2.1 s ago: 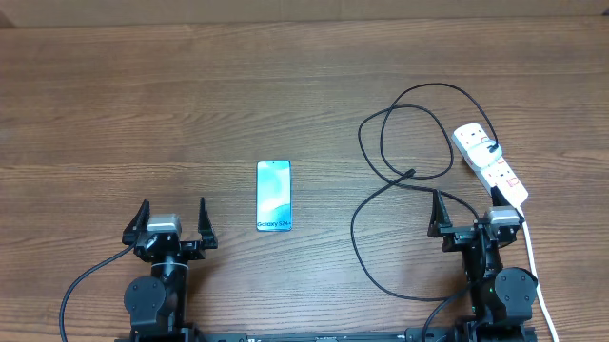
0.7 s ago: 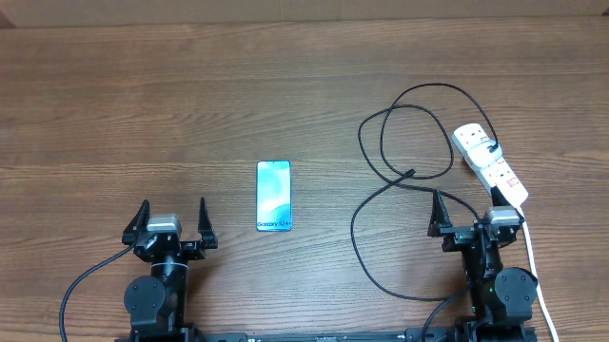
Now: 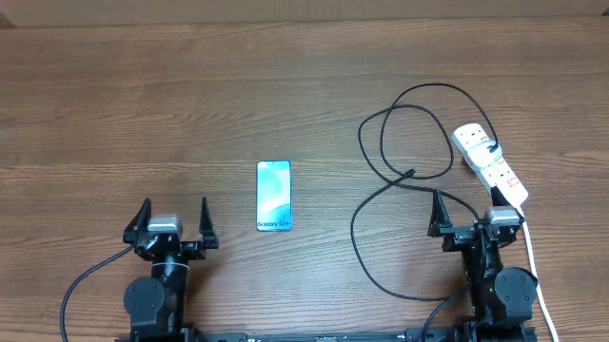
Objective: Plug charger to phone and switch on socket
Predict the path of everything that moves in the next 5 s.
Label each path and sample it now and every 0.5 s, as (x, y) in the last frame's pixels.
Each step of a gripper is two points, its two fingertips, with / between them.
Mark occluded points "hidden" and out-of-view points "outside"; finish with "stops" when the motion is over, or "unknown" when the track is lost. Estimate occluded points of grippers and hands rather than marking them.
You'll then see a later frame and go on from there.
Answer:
Galaxy smartphone with blue screen: (274, 196) (274, 196) (274, 196) (274, 196) (274, 196) (274, 196) (274, 196) (275, 197) (276, 201) (284, 205) (306, 203)
robot's left gripper: (150, 201)/(203, 199) (149, 188)/(206, 191) (209, 145)/(263, 152) (246, 180)/(294, 179) (254, 195)/(297, 192) (252, 191)/(294, 190) (255, 194)/(297, 192) (257, 196)/(296, 197) (260, 203)/(291, 202) (270, 206)/(298, 196) (303, 210)/(325, 190)

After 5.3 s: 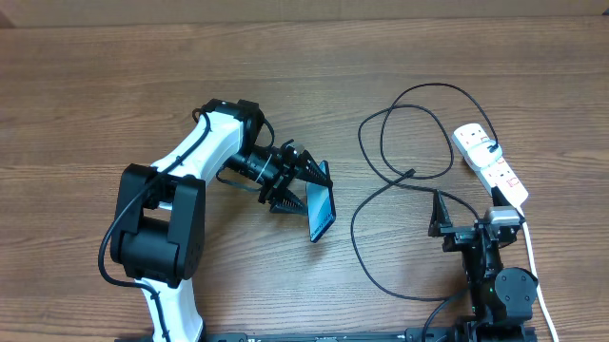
Galaxy smartphone with blue screen: (321, 201) (307, 193) (298, 191) (295, 186) (298, 178) (299, 177) (300, 176) (300, 176) (299, 176) (296, 175) (295, 173)
robot's left gripper: (311, 209)/(330, 185) (297, 199)/(312, 174) (286, 199)/(302, 176) (286, 194)/(302, 172) (291, 186)/(305, 161) (292, 186)/(305, 160) (294, 184)/(306, 157) (294, 184)/(306, 157) (293, 185)/(305, 159) (290, 185)/(303, 159) (288, 183)/(301, 157)
robot's right gripper: (440, 192)/(492, 189) (440, 192)/(492, 189) (440, 191)/(493, 188) (379, 248)/(400, 218) (382, 248)/(393, 226) (379, 241)/(392, 235) (348, 203)/(378, 191) (288, 204)/(332, 192) (281, 192)/(309, 184) (293, 182)/(303, 180) (300, 180)/(303, 180)

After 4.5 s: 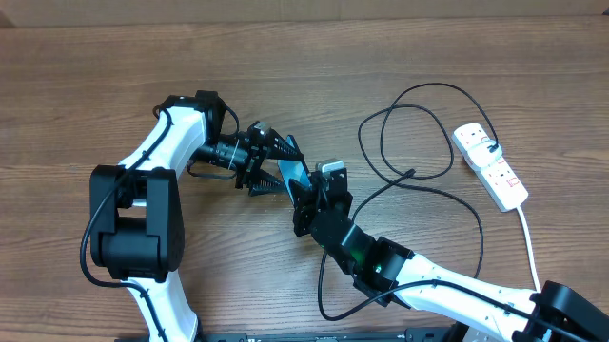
Galaxy smartphone with blue screen: (296, 175) (295, 173) (307, 167) (315, 171) (311, 177) (292, 186) (268, 197) (264, 195) (251, 190) (266, 184) (265, 181)
robot's left gripper: (290, 185)/(302, 159) (288, 184)/(301, 156) (277, 168)/(298, 140) (187, 135)/(229, 129) (185, 202)/(225, 191) (244, 204)/(254, 183) (263, 204)/(264, 188) (271, 194)/(270, 190) (254, 185)/(254, 185) (270, 180)/(269, 180) (269, 177)/(269, 177)
robot's right gripper: (294, 182)/(303, 180) (300, 180)/(303, 180) (315, 171)/(315, 171) (338, 165)/(338, 165) (323, 176)/(323, 176) (297, 186)/(297, 186) (282, 198)/(282, 198) (281, 198)/(281, 198) (288, 185)/(315, 205) (363, 188)/(399, 207) (378, 187)/(394, 195)

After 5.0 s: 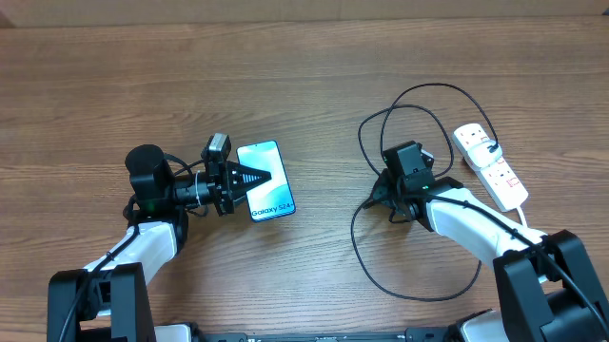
Galaxy smartphone with blue screen: (265, 181) (265, 179) (265, 179) (265, 179) (265, 179) (268, 172) (277, 154) stops
black charger cable: (417, 181) (421, 187) (417, 189) (417, 189) (417, 189) (412, 194) (402, 200) (400, 197) stops
robot's left gripper: (269, 177)/(269, 177) (269, 174)/(269, 174) (269, 175)/(269, 175) (269, 175)/(269, 175) (269, 176)/(269, 175) (267, 163)/(267, 163) (285, 153)/(285, 153) stops
robot's right gripper: (378, 187)/(394, 195) (376, 212)/(377, 212) (336, 203)/(370, 198) (342, 213)/(365, 211) (349, 214)/(351, 214) (338, 242)/(338, 242) (301, 257)/(301, 257) (299, 240)/(299, 240) (293, 238)/(293, 238) stops

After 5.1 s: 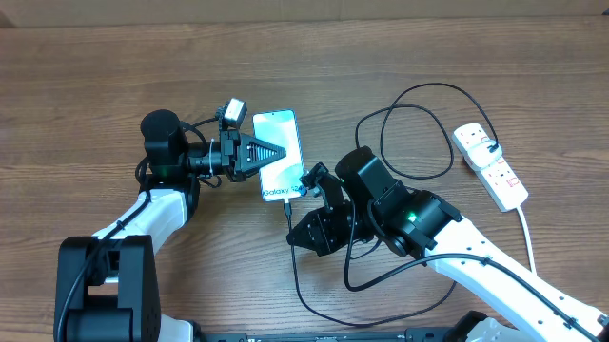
Galaxy smartphone with blue screen: (280, 156) (280, 156) (280, 155) (276, 153) (264, 148) (257, 144) (247, 140) (220, 135) (221, 138) stops
robot's left gripper: (284, 153)/(284, 153) (284, 153)/(284, 153) (284, 152)/(284, 151) (284, 153)/(284, 152) (276, 149)/(276, 149) (264, 144)/(264, 144) (251, 136)/(251, 136) (224, 132)/(224, 132) (226, 137)/(226, 137) stops
robot's right gripper: (291, 239)/(291, 239) (291, 239)/(291, 239) (289, 237)/(289, 237) (291, 239)/(291, 239) (311, 242)/(311, 242) (329, 228)/(356, 222) (323, 217)/(355, 215) (330, 225)/(341, 224) (331, 235)/(331, 235) (319, 239)/(328, 235) (312, 243)/(325, 235)

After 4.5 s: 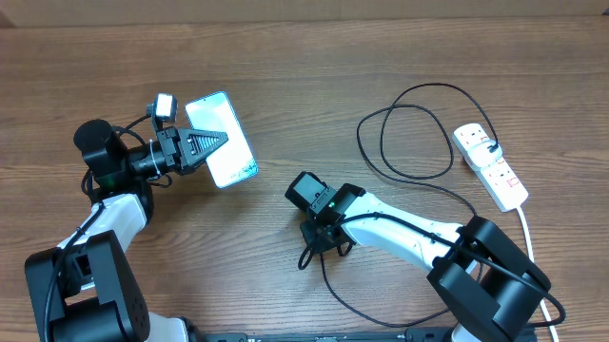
Galaxy smartphone with blue screen: (222, 140) (222, 140) (222, 140) (227, 141) (234, 143) stops
black charger cable: (407, 198) (407, 198) (406, 198) (398, 196) (387, 194) stops
robot's left gripper: (226, 137)/(226, 137) (226, 138)/(226, 137) (226, 138)/(226, 137) (233, 140)/(233, 140) (239, 141)/(238, 141) stops
robot's right gripper: (319, 239)/(328, 235) (312, 243)/(325, 235) (318, 244)/(319, 244) (277, 234)/(277, 234) (269, 234)/(269, 234) (265, 234)/(265, 234) stops

